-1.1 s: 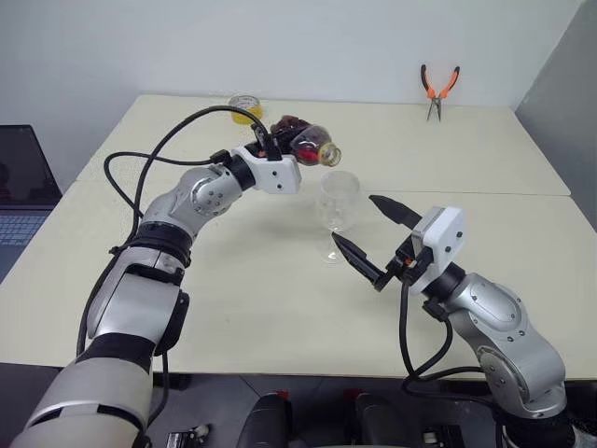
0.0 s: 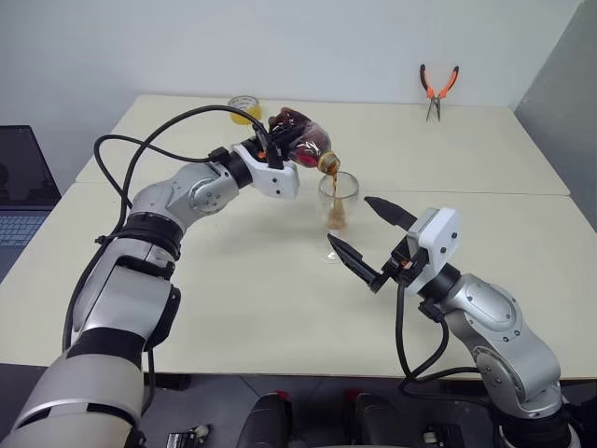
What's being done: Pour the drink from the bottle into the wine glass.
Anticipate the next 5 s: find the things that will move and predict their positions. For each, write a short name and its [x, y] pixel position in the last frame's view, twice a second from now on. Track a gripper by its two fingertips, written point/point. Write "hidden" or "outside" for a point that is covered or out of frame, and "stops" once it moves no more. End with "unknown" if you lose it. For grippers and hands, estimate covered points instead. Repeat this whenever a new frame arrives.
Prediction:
plastic cola bottle with red label: [300, 137] [299, 136] [298, 133] [298, 130] [298, 128] [301, 128] [298, 141] [252, 168] [214, 188] [200, 193] [200, 194]
left gripper: [306, 124]/[295, 149] [303, 123]/[293, 148] [302, 119]/[291, 144] [301, 115]/[291, 141] [302, 113]/[292, 139] [302, 112]/[296, 138] [295, 128]/[299, 151] [242, 164]/[263, 175] [200, 187]/[229, 192] [185, 192]/[214, 196] [173, 198]/[221, 199]
right gripper: [327, 233]/[364, 197] [329, 234]/[364, 199] [329, 235]/[365, 201] [329, 234]/[366, 201] [329, 234]/[366, 201] [330, 237]/[367, 203] [328, 239]/[364, 204] [313, 264]/[342, 219] [303, 274]/[329, 224] [300, 273]/[326, 223] [311, 269]/[337, 220]

